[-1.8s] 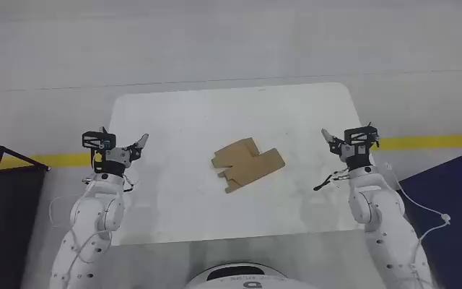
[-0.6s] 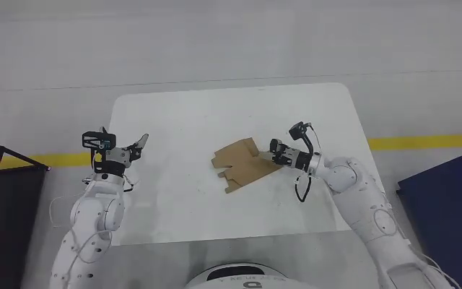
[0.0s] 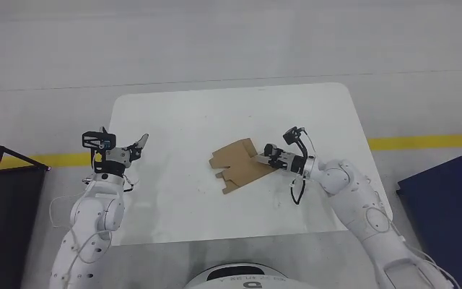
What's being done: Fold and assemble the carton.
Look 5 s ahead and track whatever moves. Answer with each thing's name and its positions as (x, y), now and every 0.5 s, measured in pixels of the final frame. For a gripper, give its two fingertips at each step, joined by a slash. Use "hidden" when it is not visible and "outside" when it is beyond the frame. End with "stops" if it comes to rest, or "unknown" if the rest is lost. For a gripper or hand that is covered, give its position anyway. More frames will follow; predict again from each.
brown cardboard carton: (244, 165) (242, 166) (241, 166) (238, 170) (236, 173) (235, 174) (234, 175) (233, 177) (235, 171) (251, 148) (268, 127)
robot's right gripper: (255, 160)/(266, 149) (253, 159)/(262, 149) (247, 161)/(255, 151) (245, 167)/(252, 158) (246, 168)/(246, 167) (254, 153)/(254, 152) (251, 154)/(261, 146) (243, 156)/(252, 150) (243, 156)/(243, 155) (271, 124)/(271, 123) (292, 110)/(292, 110)

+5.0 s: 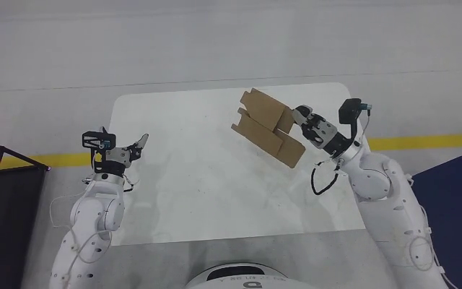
brown cardboard carton: (268, 127) (262, 103) (250, 108) (242, 115) (242, 115) (237, 108) (242, 120) (239, 127) (250, 117) (268, 98) (287, 78)
robot's left gripper: (101, 130)/(149, 136) (174, 128)/(193, 138) (197, 125)/(181, 122) (212, 120)/(202, 116) (213, 116)/(212, 116) (206, 110)/(206, 110) (212, 118)/(211, 118) (212, 127)/(211, 127) (207, 126)/(204, 128) (177, 123)/(170, 127) (177, 123)/(170, 127)
robot's right gripper: (292, 110)/(292, 110) (299, 90)/(299, 90) (285, 93)/(285, 93) (275, 99)/(275, 99) (278, 99)/(278, 99) (299, 113)/(308, 90) (280, 126)/(293, 97) (257, 136)/(261, 112) (262, 115)/(262, 115) (282, 101)/(282, 100) (306, 76)/(305, 76)

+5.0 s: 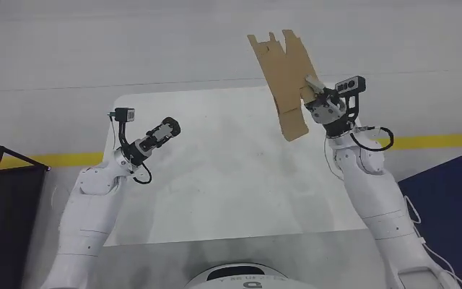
brown cardboard carton: (287, 78) (306, 62) (313, 57) (300, 71) (285, 87) (274, 101) (262, 114) (248, 114) (241, 114) (237, 114) (232, 102)
robot's left gripper: (177, 123)/(170, 127) (177, 123)/(170, 127) (177, 123)/(170, 127) (177, 123)/(170, 127) (177, 123)/(170, 127) (177, 123)/(170, 127) (178, 124)/(176, 129) (203, 117)/(182, 107) (217, 114)/(211, 112) (212, 115)/(212, 115) (206, 105)/(206, 105)
robot's right gripper: (306, 76)/(305, 76) (298, 75)/(297, 76) (291, 80)/(291, 81) (293, 82)/(293, 83) (288, 92)/(287, 92) (284, 107)/(284, 106) (284, 106)/(284, 106) (263, 103)/(263, 103) (255, 102)/(255, 102) (252, 103)/(252, 102) (276, 97)/(275, 81)

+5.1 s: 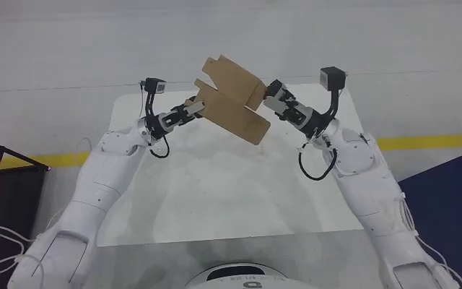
brown cardboard carton: (230, 99) (232, 96) (234, 98) (235, 100) (235, 101) (230, 106) (235, 99) (240, 95) (244, 94) (249, 92) (252, 88)
robot's left gripper: (206, 103)/(206, 103) (207, 100)/(207, 100) (207, 98)/(207, 98) (209, 101)/(208, 101) (210, 103)/(210, 104) (207, 96)/(205, 98) (190, 92)/(184, 95) (217, 113)/(214, 119) (227, 97)/(226, 102) (231, 95)/(232, 100) (241, 98)/(242, 103)
robot's right gripper: (267, 102)/(266, 86) (262, 100)/(251, 92) (270, 98)/(247, 93) (257, 94)/(244, 93) (247, 95)/(241, 97) (235, 103)/(235, 103) (244, 90)/(244, 90) (239, 96)/(238, 96) (245, 102)/(244, 102) (253, 98)/(253, 99) (257, 90)/(256, 90)

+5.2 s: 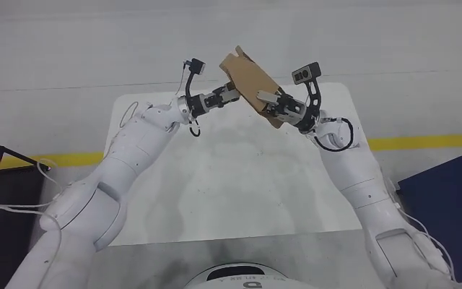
brown cardboard carton: (253, 86) (259, 92) (264, 98) (285, 96) (319, 88) (325, 86) stops
robot's left gripper: (238, 89)/(240, 93) (220, 77)/(218, 75) (232, 73)/(226, 76) (237, 71)/(231, 77) (244, 58)/(236, 66) (242, 54)/(233, 62) stops
robot's right gripper: (256, 93)/(256, 93) (302, 81)/(301, 81) (284, 93)/(284, 94) (308, 88)/(307, 89) (349, 80)/(348, 80) (340, 80)/(339, 81) stops

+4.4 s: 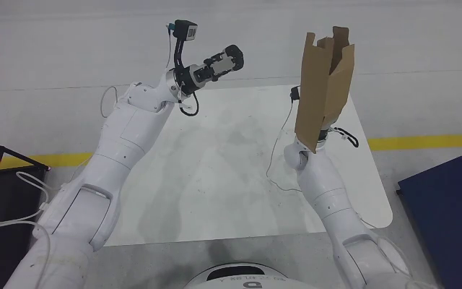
brown cardboard carton: (325, 86) (324, 86) (323, 86) (297, 98) (284, 94) (282, 97) (279, 98) (277, 100) (274, 102) (271, 105) (272, 104)
robot's left gripper: (242, 54)/(233, 62) (242, 54)/(233, 62) (242, 54)/(233, 62) (253, 45)/(256, 57) (257, 51)/(268, 66) (253, 59)/(270, 73) (240, 41)/(260, 57) (237, 48)/(263, 69) (237, 53)/(263, 75) (244, 63)/(269, 86) (247, 55)/(271, 79)
robot's right gripper: (340, 80)/(339, 81) (340, 80)/(339, 81) (340, 80)/(339, 81) (314, 90)/(313, 90) (299, 86)/(298, 86) (294, 88)/(294, 89) (294, 90)/(294, 90) (291, 92)/(290, 92) (289, 95)/(289, 95) (285, 98)/(285, 98) (286, 98)/(285, 99)

